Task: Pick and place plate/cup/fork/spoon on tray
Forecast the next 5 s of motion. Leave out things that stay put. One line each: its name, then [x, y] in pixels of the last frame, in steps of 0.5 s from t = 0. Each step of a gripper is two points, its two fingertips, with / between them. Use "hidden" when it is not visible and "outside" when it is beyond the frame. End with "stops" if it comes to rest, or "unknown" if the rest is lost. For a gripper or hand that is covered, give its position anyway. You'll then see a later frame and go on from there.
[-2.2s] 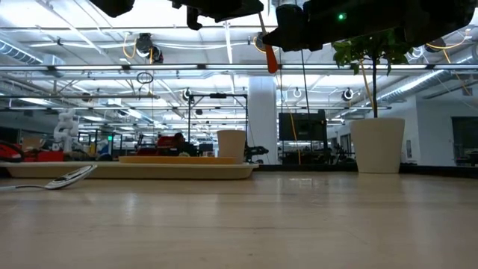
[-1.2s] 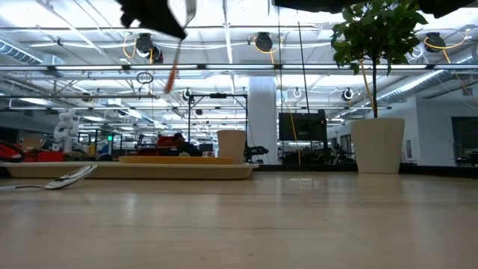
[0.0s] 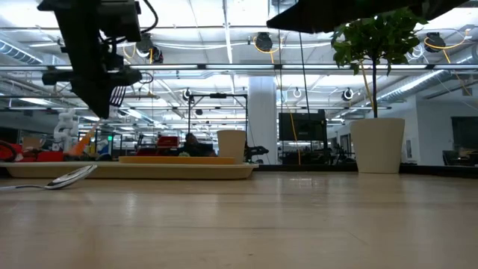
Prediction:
fork with orange handle: [99, 123] [105, 132] [107, 144] [111, 155] hidden hidden hidden hidden hidden hidden hidden
robot's left gripper: [105, 118]/[106, 118] [113, 128]/[113, 128] [110, 145]/[111, 145] [114, 156]/[116, 156] [116, 163]/[118, 162] [119, 167]/[121, 167] [116, 171]/[118, 170] [120, 169]/[122, 168] [118, 165]/[126, 163] [133, 124]/[139, 120] [148, 69]/[151, 62]
robot's right gripper: [268, 24]/[272, 24] [267, 23]/[271, 22] [263, 21]/[266, 19] [262, 24]/[264, 22] [262, 27]/[264, 24] [262, 28]/[265, 25] [262, 28]/[265, 25] [262, 28]/[265, 25] [262, 29]/[265, 27] [263, 34]/[265, 31] [264, 35]/[266, 34]

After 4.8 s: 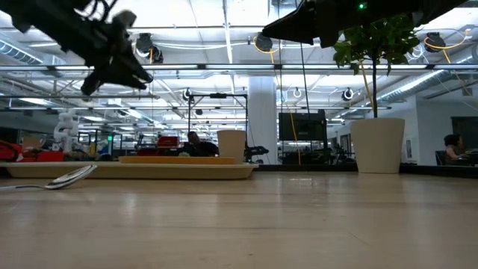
metal spoon: [45, 182] [45, 182] [45, 182] [45, 182] [45, 182] [45, 182] [59, 157] [78, 125] [96, 93] [103, 96] [108, 108]
robot's left gripper: [147, 89]/[151, 83] [150, 44]/[152, 35] [160, 32]/[163, 21] [34, 116]/[43, 116] [7, 149]/[18, 154] [27, 184]/[38, 193] [31, 192]/[32, 193] [69, 161]/[70, 161] [98, 98]/[99, 98] [107, 78]/[107, 78] [107, 93]/[107, 93]
robot's right gripper: [263, 34]/[265, 31] [266, 44]/[269, 45] [284, 61]/[283, 63] [319, 73]/[312, 74] [335, 67]/[324, 68] [335, 68]/[324, 69] [329, 69]/[319, 68] [306, 82]/[301, 79] [290, 91]/[288, 87] [281, 92]/[281, 88] [279, 93]/[279, 88]

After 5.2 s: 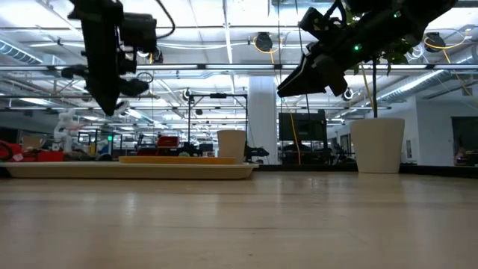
metal spoon: [110, 113] [111, 139] [105, 157] hidden hidden hidden hidden hidden hidden hidden hidden
robot's left gripper: [110, 113]/[110, 113] [110, 145]/[111, 145] [100, 162]/[101, 162] [100, 162]/[104, 162] [135, 132]/[139, 131] [156, 82]/[156, 82] [148, 64]/[148, 64] [137, 70]/[137, 69] [130, 54]/[130, 54] [129, 46]/[129, 45] [130, 47]/[130, 46]
robot's right gripper: [279, 93]/[279, 88] [278, 92]/[279, 87] [278, 91]/[279, 87] [278, 91]/[279, 87] [278, 86]/[279, 82] [292, 58]/[292, 58] [329, 79]/[329, 79] [355, 77]/[355, 77] [365, 61]/[365, 61] [370, 65]/[370, 65] [371, 78]/[371, 78]

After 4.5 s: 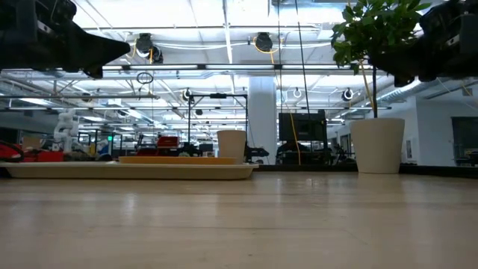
robot's left gripper: [129, 46]/[129, 45] [130, 47]/[130, 46] [124, 68]/[124, 67] [122, 66]/[122, 66] [113, 68]/[113, 68] stops
robot's right gripper: [370, 65]/[370, 65] [371, 78]/[371, 78] [370, 77]/[370, 77] stops

